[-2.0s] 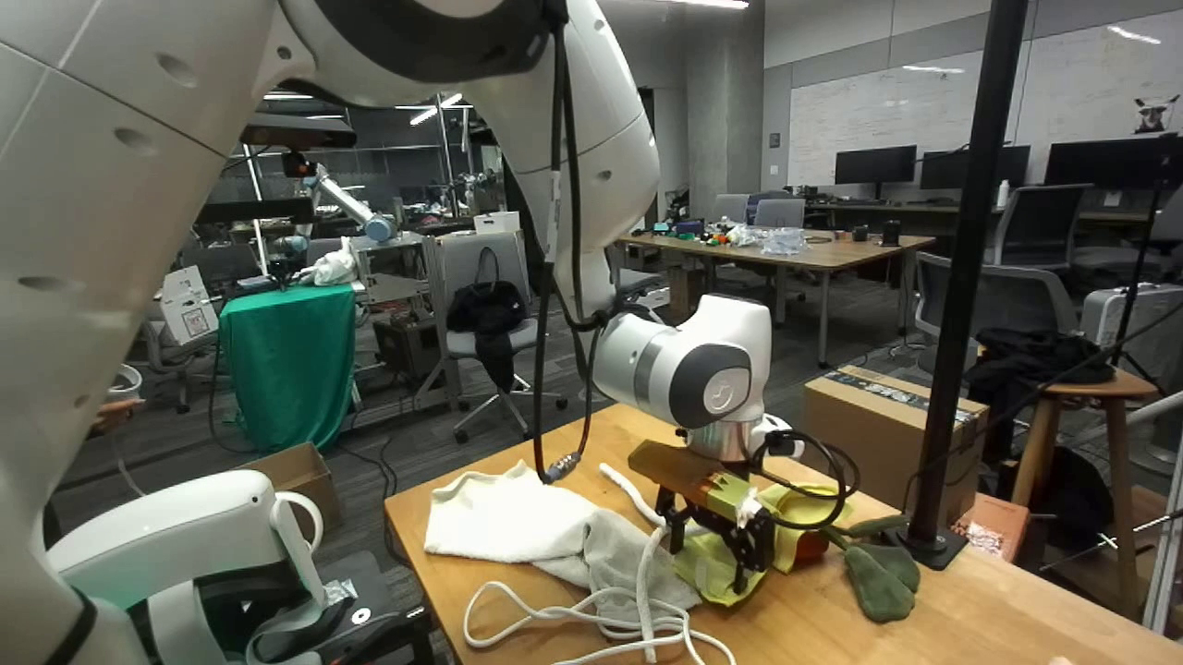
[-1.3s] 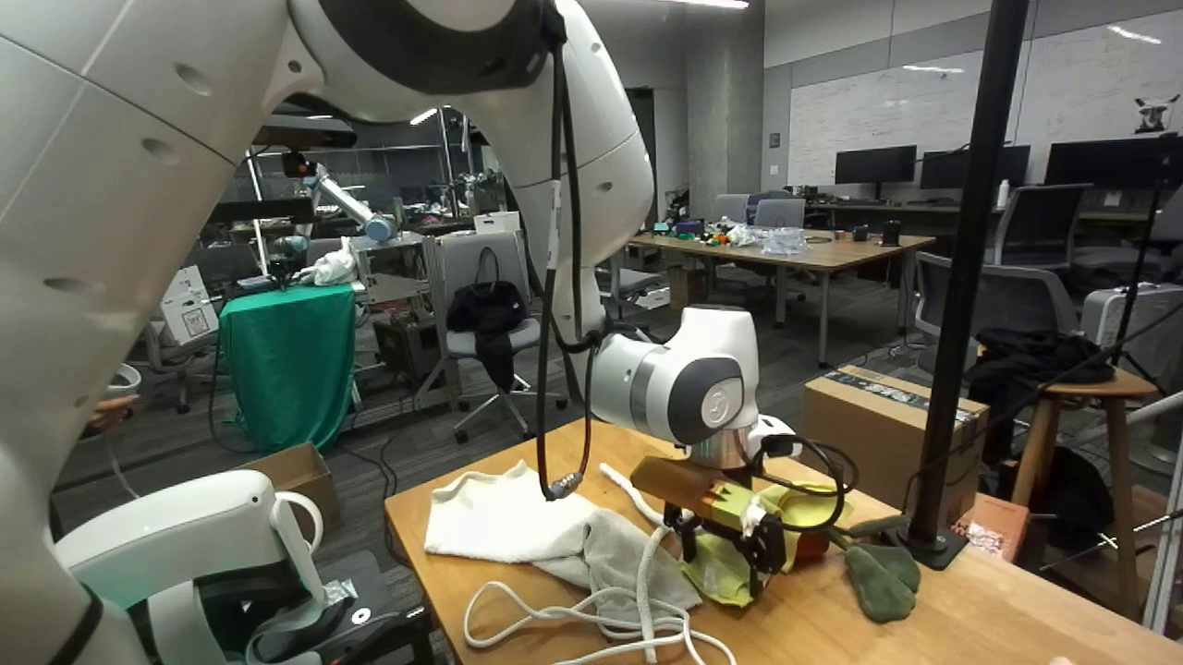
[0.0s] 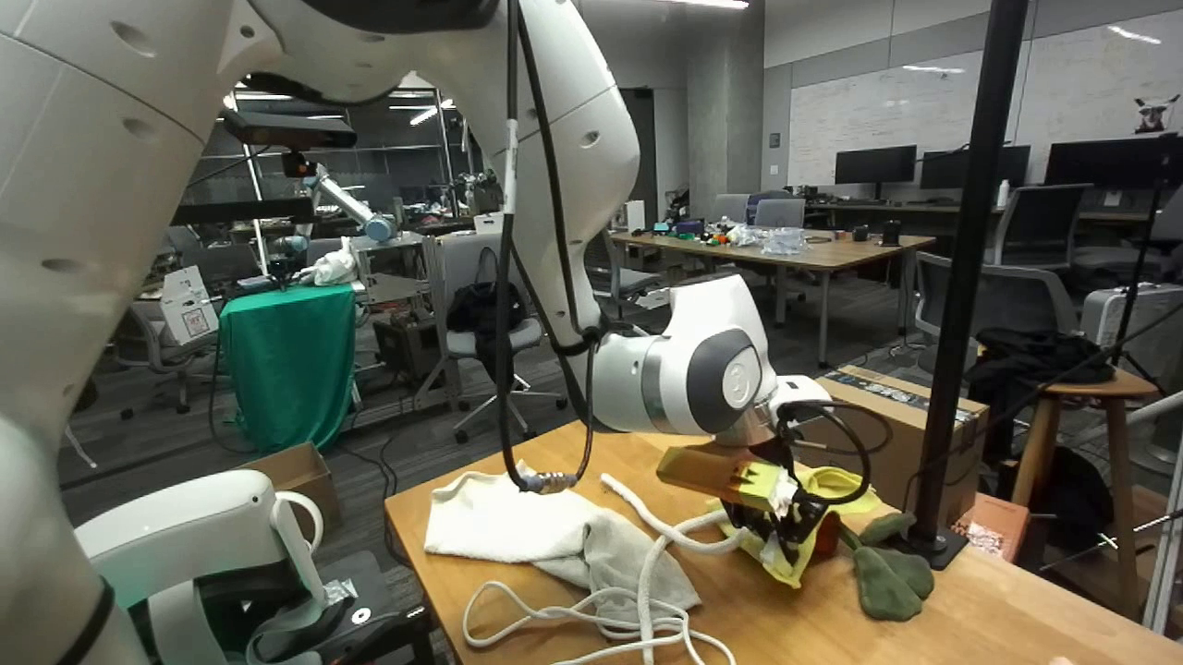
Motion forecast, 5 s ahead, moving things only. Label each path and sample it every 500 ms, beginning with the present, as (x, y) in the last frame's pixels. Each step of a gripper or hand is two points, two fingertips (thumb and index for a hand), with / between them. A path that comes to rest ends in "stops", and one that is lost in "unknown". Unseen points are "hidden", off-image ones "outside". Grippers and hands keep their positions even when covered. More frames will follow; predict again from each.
yellow cloth: (797, 519) (818, 486) (799, 462) (756, 465) (673, 456) (642, 437) (619, 417) (600, 398) (610, 392) (627, 409) (636, 423)
hand on the right: outside outside (105, 257)/(128, 259) (159, 242)/(181, 247) (192, 235)/(212, 239) (233, 231)/(252, 234) (276, 227)/(294, 229) (315, 226)/(331, 228) (322, 251)/(338, 254) (317, 268)/(336, 273) outside
hand on the left: outside outside outside outside outside outside outside (183, 393)/(198, 398) (190, 403)/(206, 411) stops
gripper: (791, 559)/(783, 556) (833, 489)/(825, 488) (794, 416)/(787, 417) (720, 385)/(714, 386) (647, 373)/(641, 376) (618, 348)/(613, 350) (610, 328)/(605, 330) (605, 322)/(601, 324) (627, 315)/(623, 317) (653, 351)/(648, 353) (664, 352)/(636, 364)

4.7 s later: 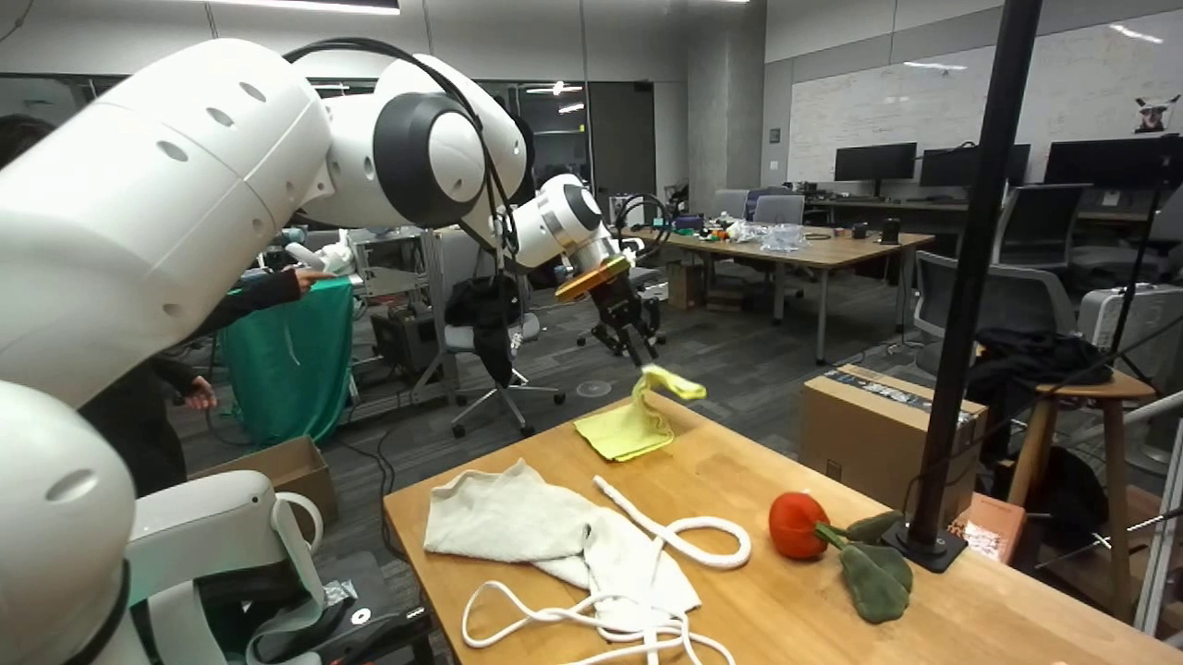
hand on the left: (194, 403)/(211, 412) (191, 419)/(206, 426) (186, 434)/(199, 439) (164, 447)/(177, 452) (142, 460)/(155, 465) (135, 466)/(148, 468) (126, 469)/(139, 473) (122, 467)/(135, 471) stops
gripper: (657, 356)/(643, 363) (670, 346)/(632, 364) (694, 366)/(647, 382) (731, 422)/(677, 429) (787, 527)/(718, 519) outside/(687, 630) (708, 653)/(633, 618) (693, 622)/(618, 597) (710, 628)/(634, 607) (735, 644)/(657, 623) outside/(670, 648)

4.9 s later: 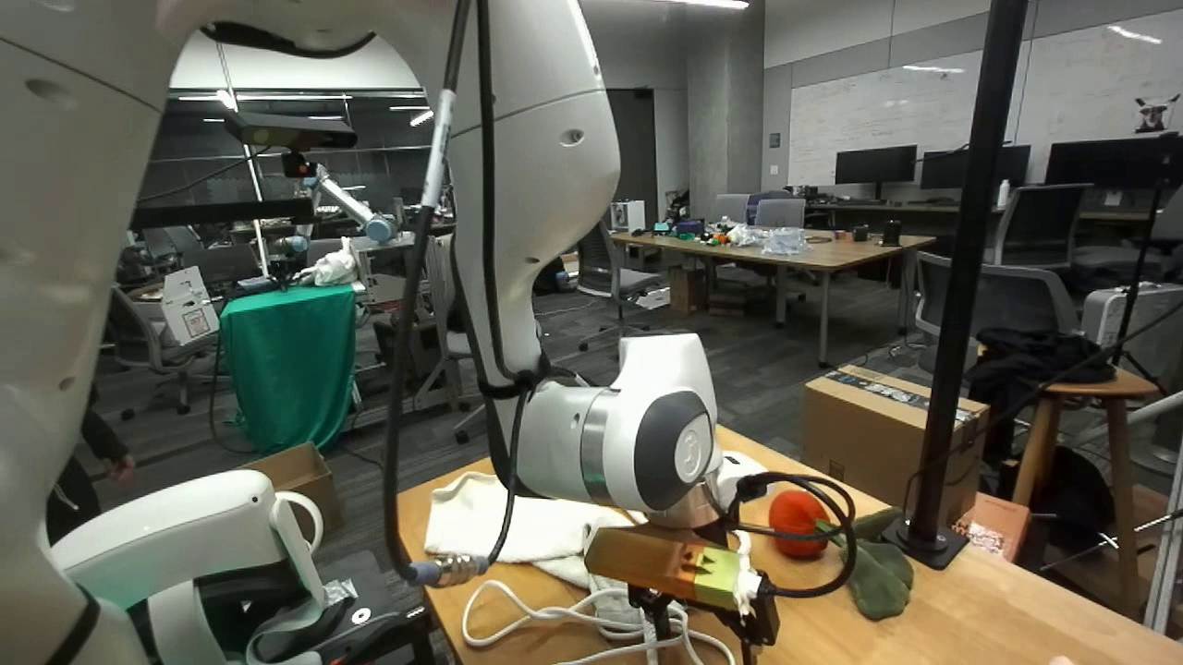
thin white cord: (595, 628) (596, 628) (597, 628) (616, 632) (654, 631) (719, 623) (815, 606) (853, 606) (838, 617) (786, 636) (804, 648)
gripper: outside/(667, 643) outside/(679, 656) outside (734, 663)/(729, 661) (770, 635)/(763, 633) (834, 581)/(827, 579) (922, 512)/(914, 510) (986, 493)/(976, 490) (906, 552)/(897, 549) outside outside

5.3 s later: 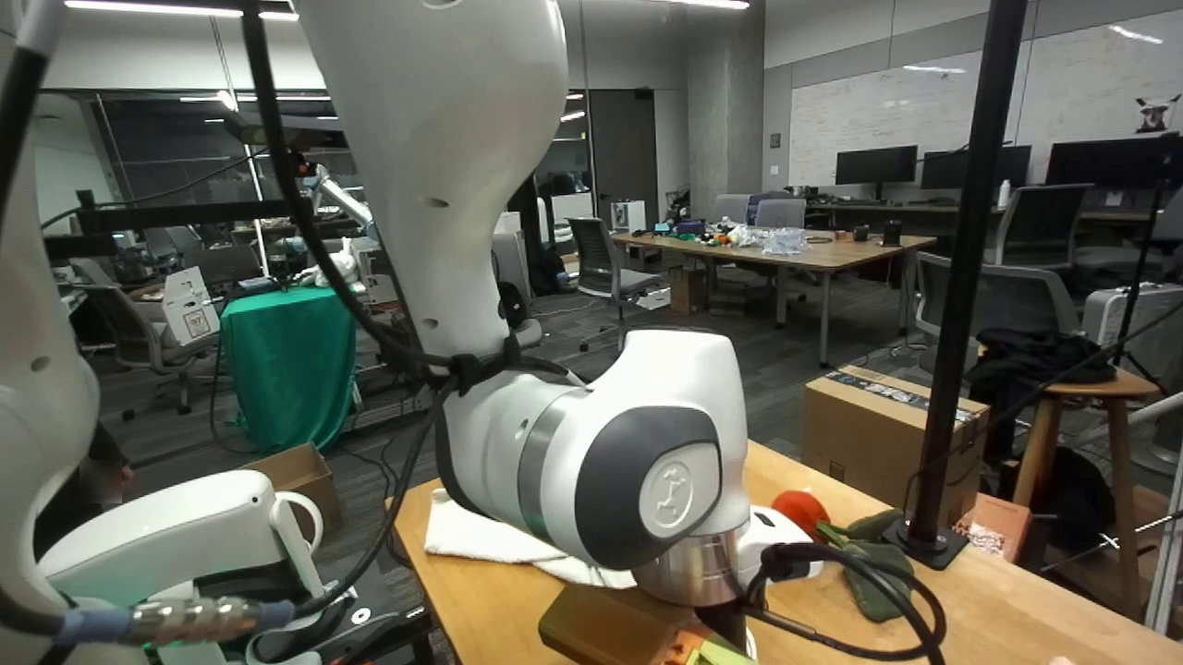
white towel: (564, 541) (564, 541) (564, 541) (564, 541) (564, 541) (564, 541) (563, 542) (562, 544) (552, 550) (521, 560) (487, 570)
thick white rope: hidden hidden (688, 556) (688, 556) (688, 556) (688, 556) (688, 556) (688, 556) (681, 561) (662, 566) (643, 570)
thin white cord: hidden hidden (728, 637) (723, 625) (721, 619) (721, 619) (721, 619) (721, 619) (712, 619) (699, 619) (687, 619)
hand on the right: outside outside outside (78, 320)/(115, 321) (103, 323)/(134, 325) (121, 330)/(150, 333) (124, 338)/(152, 341) (124, 345)/(150, 347) (110, 329)/(135, 328) (102, 310)/(126, 310) (105, 300)/(131, 301)
hand on the left: (115, 491)/(128, 495) (115, 490)/(128, 493) (113, 488)/(126, 492) (114, 480)/(127, 482) (117, 474)/(131, 476) (120, 470)/(135, 472) (124, 467)/(138, 469) (127, 467)/(141, 469) stops
gripper: outside outside outside (702, 624)/(614, 604) (643, 557)/(572, 549) (623, 535)/(563, 531) (630, 545)/(574, 540) (626, 570)/(573, 562) (616, 582)/(562, 573) (551, 595)/(493, 588) (502, 599)/(441, 595)

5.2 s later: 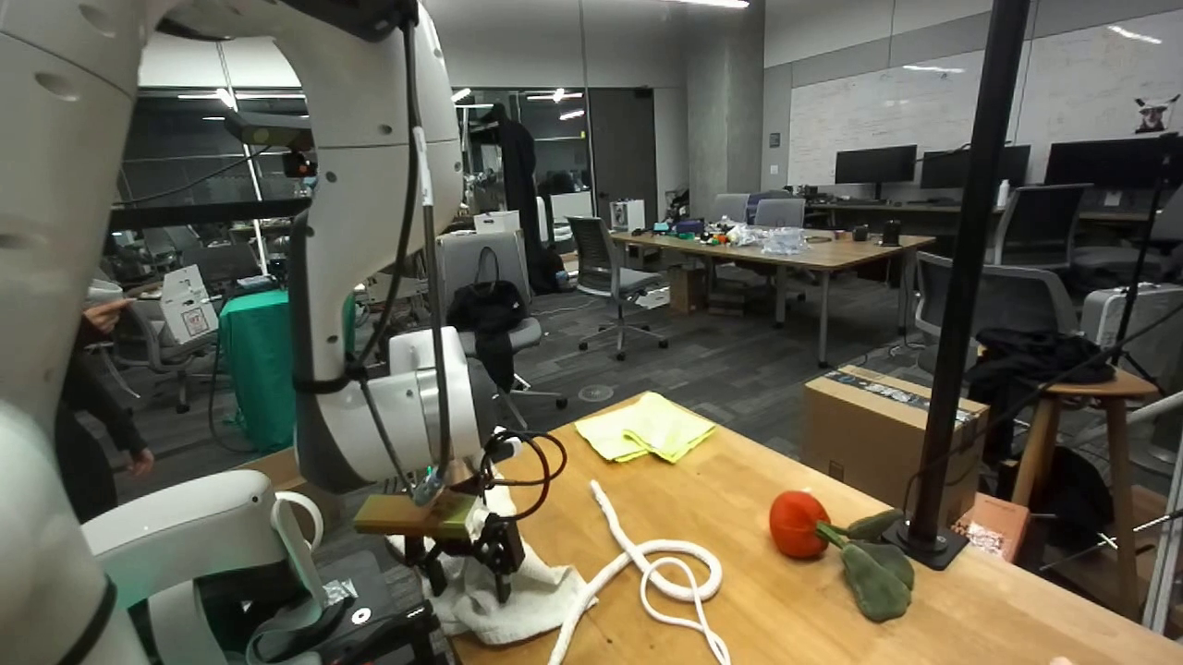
white towel: (479, 571) (482, 559) (486, 550) stops
hand on the right: (107, 299)/(135, 299) (117, 299)/(146, 299) (117, 304)/(149, 308) (115, 308)/(149, 314) (119, 316)/(154, 321) (130, 331)/(164, 333) (144, 342)/(177, 344) (151, 357)/(184, 357) (145, 369)/(175, 364) (140, 377)/(170, 368) (138, 376)/(164, 366)
gripper: (502, 594)/(441, 590) (553, 544)/(495, 546) (591, 527)/(534, 532) (568, 563)/(506, 558) (579, 552)/(515, 545) (630, 534)/(565, 534) (653, 529)/(590, 528) (657, 536)/(597, 529) (659, 553)/(599, 541) (663, 564)/(601, 550) (665, 570)/(605, 555)

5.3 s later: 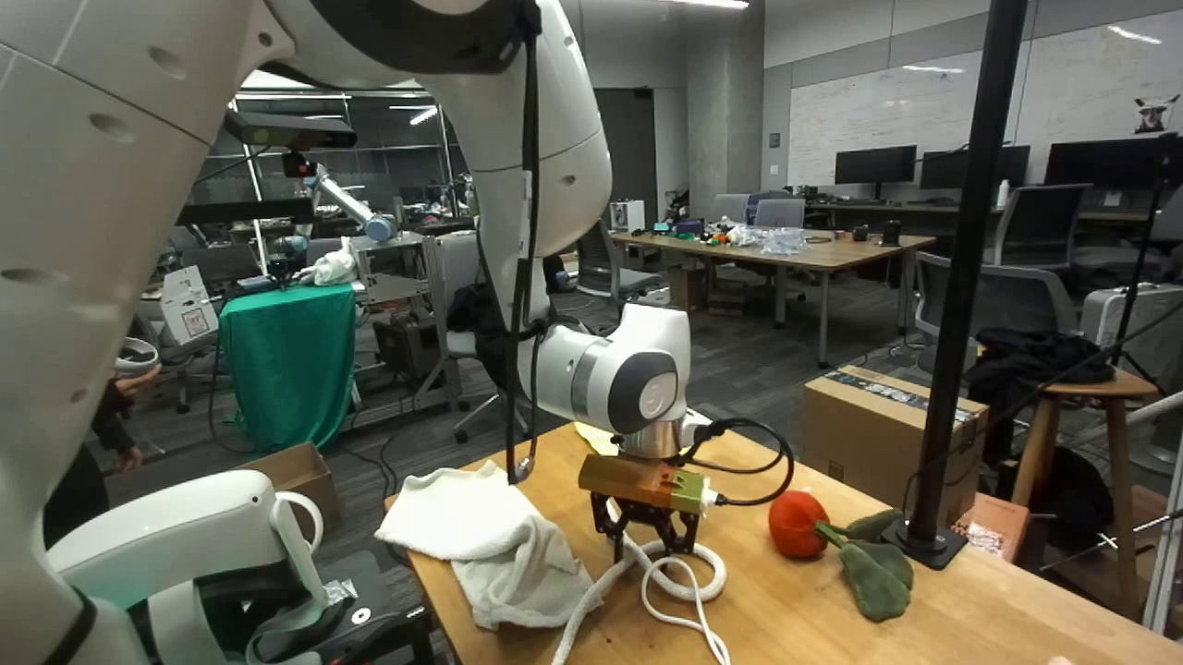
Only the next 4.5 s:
thick white rope: (645, 574) (641, 568) (636, 561) (633, 553) (650, 541) (666, 529) (670, 509) (673, 489) (681, 478) (688, 478)
hand on the right: (137, 375)/(161, 366) (147, 364)/(172, 358) (157, 354)/(184, 349) (167, 344)/(195, 342) (182, 352)/(209, 351) (197, 360)/(222, 358) (207, 353)/(232, 352) (218, 346)/(242, 346) (226, 344)/(250, 346) (227, 347)/(253, 347)
gripper: (663, 571)/(620, 561) (642, 563)/(633, 561) (634, 558)/(625, 556) (623, 533)/(615, 532) (649, 519)/(642, 518) (661, 515)/(655, 512) (665, 493)/(659, 491) (670, 474)/(664, 472) (679, 467)/(673, 465) (688, 468)/(681, 465)

